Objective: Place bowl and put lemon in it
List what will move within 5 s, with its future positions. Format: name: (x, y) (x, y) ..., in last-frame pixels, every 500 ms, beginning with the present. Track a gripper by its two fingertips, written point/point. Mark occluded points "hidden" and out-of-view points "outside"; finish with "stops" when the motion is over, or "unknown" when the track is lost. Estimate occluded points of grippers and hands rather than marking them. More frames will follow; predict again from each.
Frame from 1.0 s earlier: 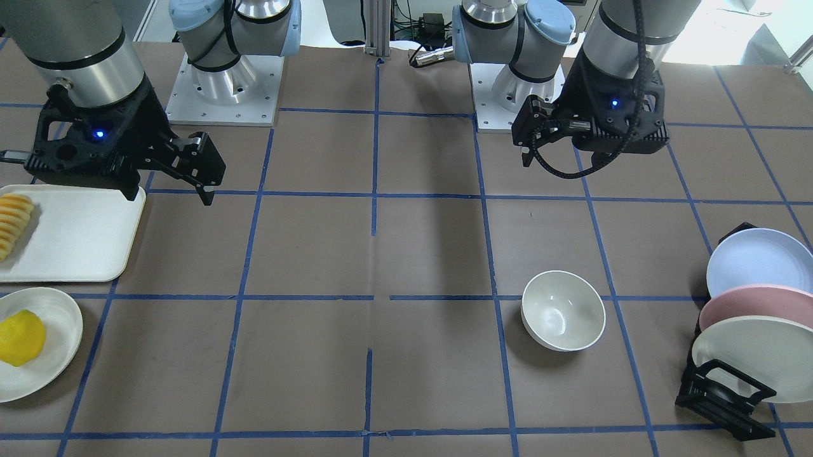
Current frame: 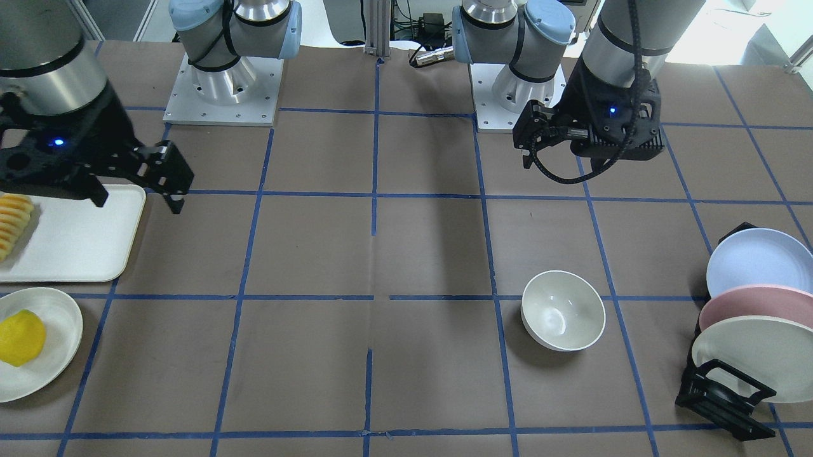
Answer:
white bowl: (563, 311) (563, 311) (563, 311) (563, 311) (530, 305) (482, 297) (435, 292) (389, 288) (370, 289) stops
yellow lemon: (20, 338) (20, 338) (20, 338) (20, 338) (15, 335) (7, 330) (30, 308) (87, 267) (183, 254) (309, 263) (339, 276)
robot's left gripper: (590, 170)/(528, 167) (624, 245)/(569, 240) (632, 305)/(586, 300) (608, 316)/(577, 312) (590, 315)/(590, 315) (556, 307)/(556, 307) (442, 286)/(442, 286) (409, 282)/(409, 282) (416, 295)/(407, 296) (468, 286)/(418, 284) (528, 239)/(472, 234)
robot's right gripper: (180, 211)/(110, 204) (14, 232)/outside outside (18, 321)/outside (57, 338)/(6, 348) (43, 337)/(7, 344) (22, 299)/outside (95, 250)/(51, 255) (226, 258)/(186, 262) (335, 264)/(298, 265) (371, 277)/(337, 278)

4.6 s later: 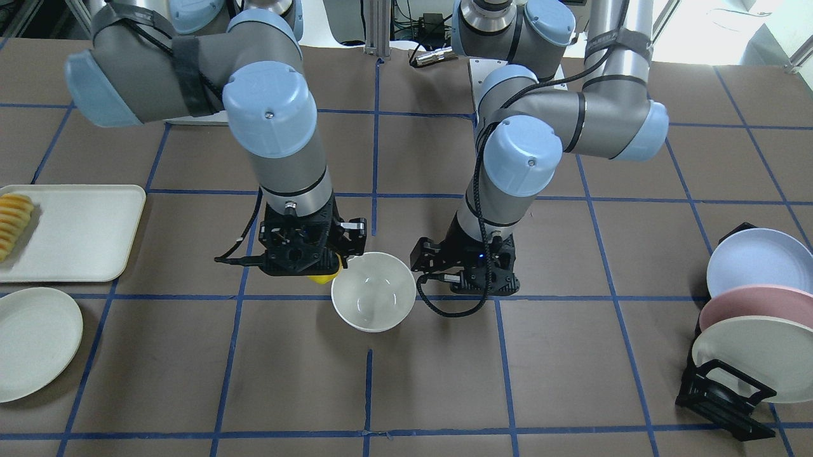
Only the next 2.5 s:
yellow lemon: (321, 264) (341, 277) (360, 290) (370, 296) stops
robot's left gripper: (474, 282)/(424, 280) (533, 233)/(477, 228) (580, 185)/(520, 180) (587, 181)/(527, 177) stops
robot's right gripper: (341, 264)/(304, 265) (372, 279)/(338, 280) (387, 291)/(356, 292) (386, 294)/(356, 295) (392, 287)/(346, 289) (370, 222)/(313, 224)

